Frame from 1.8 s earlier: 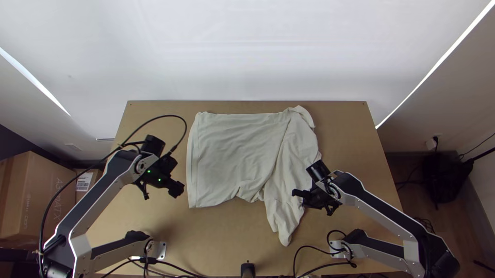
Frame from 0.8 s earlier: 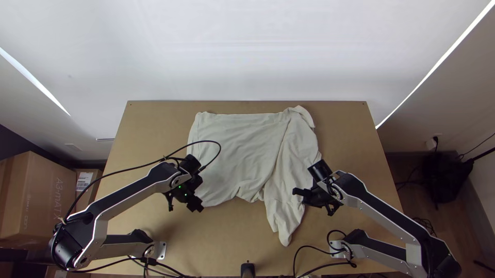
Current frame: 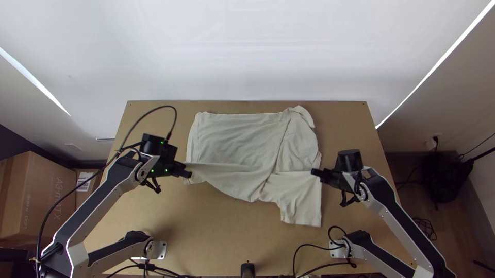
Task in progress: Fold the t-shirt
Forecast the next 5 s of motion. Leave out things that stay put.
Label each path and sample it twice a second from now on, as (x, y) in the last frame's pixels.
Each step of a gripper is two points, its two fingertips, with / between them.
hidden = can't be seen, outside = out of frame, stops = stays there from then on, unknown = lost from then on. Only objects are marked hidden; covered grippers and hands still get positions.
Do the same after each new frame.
cream t-shirt: (258, 161) (253, 144) (246, 112) (234, 93) (240, 145) (249, 210) (252, 222) (254, 218) (253, 208) (252, 189) (251, 170)
robot's left gripper: (178, 166)/(196, 173) (159, 143)/(180, 145) (129, 89)/(156, 90) (90, 60)/(123, 61) outside/(8, 107) (44, 147)/(78, 155) (135, 178)/(158, 182) (154, 169)/(174, 171) (166, 155)/(185, 155) (169, 135)/(187, 133) (168, 120)/(185, 117)
robot's right gripper: (309, 171)/(329, 177) (327, 142)/(348, 149) (334, 78)/(358, 83) (367, 23)/(396, 30) outside (437, 123)/(463, 121) (335, 160)/(356, 160) (315, 153)/(336, 154) (304, 137)/(323, 140) (310, 118)/(313, 119) (308, 107)/(308, 107)

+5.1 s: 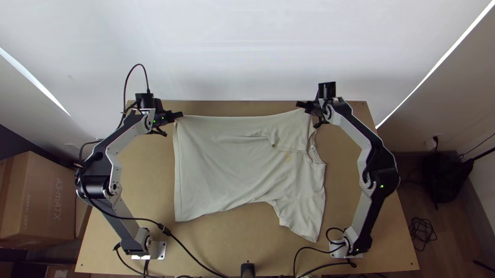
cream t-shirt: (251, 166) (251, 168) (252, 173) stops
robot's left gripper: (168, 119)/(185, 115) (169, 128)/(185, 122) (167, 146)/(184, 141) (168, 163)/(186, 158) (166, 167)/(183, 163) (163, 167)/(181, 164) (162, 168)/(181, 165) (162, 168)/(181, 165) (166, 195)/(185, 201) (167, 205)/(185, 214) (163, 213)/(182, 223)
robot's right gripper: (308, 106)/(308, 106) (312, 108)/(312, 108) (319, 126)/(319, 126) (311, 139)/(330, 145) (322, 143)/(342, 150) (319, 178)/(340, 184) (318, 192)/(339, 197) (313, 195)/(334, 200) stops

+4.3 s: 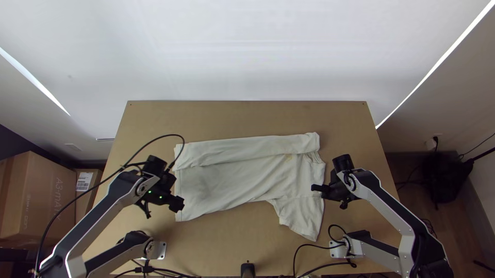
cream t-shirt: (252, 177) (252, 176) (252, 176) (253, 176) (254, 175) (254, 172) (254, 166) (251, 159) (250, 153) stops
robot's left gripper: (168, 200)/(186, 209) (164, 210)/(182, 220) (165, 215)/(182, 228) (171, 215)/(187, 229) (167, 208)/(184, 219) (167, 193)/(184, 204) (166, 172)/(185, 178) (166, 156)/(185, 160) (163, 149)/(183, 150) (169, 150)/(187, 147) (165, 151)/(181, 144)
robot's right gripper: (311, 194)/(331, 198) (311, 193)/(332, 197) (311, 190)/(331, 194) (313, 189)/(333, 193) (321, 188)/(341, 193) (318, 180)/(339, 182) (310, 163)/(330, 164) (303, 140)/(323, 141) (305, 128)/(324, 131) (307, 126)/(326, 129) (316, 117)/(333, 124)

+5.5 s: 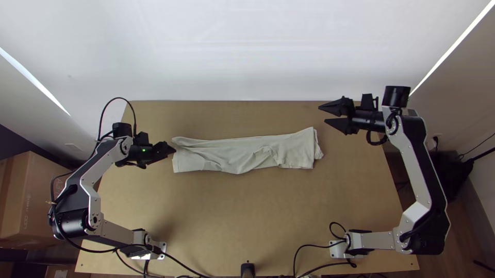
cream t-shirt: (249, 152) (251, 152) (252, 152) (251, 151) (234, 151) (213, 152) (224, 149) (235, 147) (241, 149) (245, 150) (247, 151)
robot's left gripper: (168, 159)/(181, 151) (171, 161)/(184, 154) (185, 160)/(198, 154) (193, 159)/(206, 154) (159, 158)/(171, 149) (138, 159)/(151, 149) (174, 131)/(189, 126) (217, 132)/(234, 131) (243, 136)/(261, 137) (257, 141)/(275, 142) (272, 145)/(290, 148)
robot's right gripper: (316, 105)/(323, 119) (322, 101)/(326, 117) (323, 101)/(326, 117) (320, 106)/(325, 120) (321, 111)/(326, 125) (321, 115)/(327, 128) (326, 113)/(331, 127) (330, 114)/(335, 128) (330, 115)/(336, 130) (331, 119)/(338, 134) (320, 128)/(329, 141)

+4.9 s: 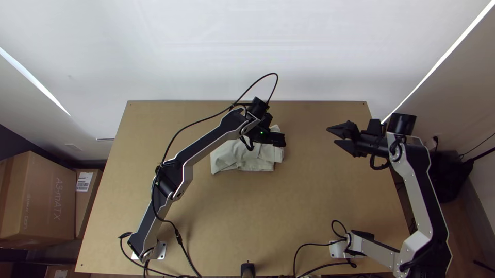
cream t-shirt: (247, 151) (247, 151) (247, 151) (245, 151) (255, 146) (285, 140) (316, 134) (346, 127) stops
robot's left gripper: (272, 146)/(290, 150) (229, 92)/(248, 92) (153, 65)/(175, 60) (130, 67)/(153, 61) (123, 67)/(146, 60) (122, 67)/(145, 60) (122, 66)/(145, 58) (120, 65)/(143, 57) (85, 65)/(109, 54) (64, 80)/(89, 67) (65, 97)/(92, 88)
robot's right gripper: (325, 127)/(333, 140) (291, 139)/(302, 149) (268, 145)/(280, 151) (256, 144)/(269, 149) (269, 138)/(281, 145) (319, 124)/(326, 136) (358, 127)/(362, 142) (381, 112)/(390, 127) (366, 108)/(375, 122) (370, 108)/(381, 121) (405, 80)/(427, 91)

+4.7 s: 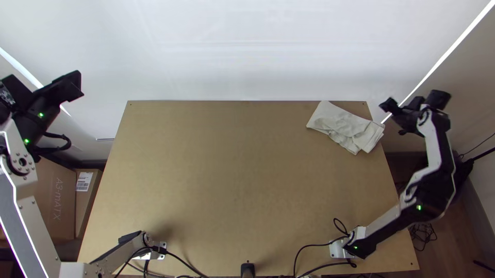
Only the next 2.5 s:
robot's left gripper: (64, 82)/(89, 70) (61, 114)/(91, 107) (67, 161)/(100, 155) (103, 169)/(128, 162) (113, 175)/(136, 168) (113, 175)/(136, 168)
robot's right gripper: (378, 102)/(392, 115) (395, 98)/(421, 105) (386, 151)/(418, 156) (359, 163)/(384, 167) (350, 168)/(370, 174) (350, 168)/(371, 174)

